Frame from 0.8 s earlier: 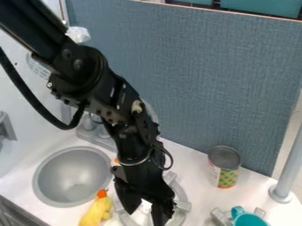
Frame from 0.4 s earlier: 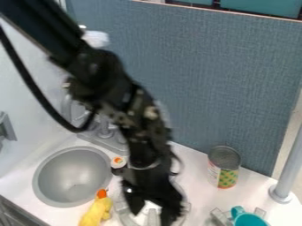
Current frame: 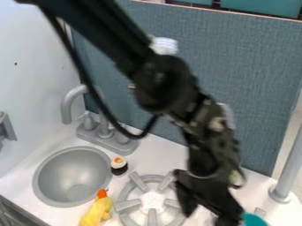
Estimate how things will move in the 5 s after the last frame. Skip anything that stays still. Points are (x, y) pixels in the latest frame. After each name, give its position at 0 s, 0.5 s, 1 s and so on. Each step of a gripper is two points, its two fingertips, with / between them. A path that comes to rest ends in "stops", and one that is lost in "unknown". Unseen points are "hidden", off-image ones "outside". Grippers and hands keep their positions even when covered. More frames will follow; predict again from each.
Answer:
black robot gripper: (187, 217)/(223, 224) (210, 218)/(248, 224) (213, 219)/(253, 224) (215, 224)/(254, 224) outside outside outside outside outside outside outside

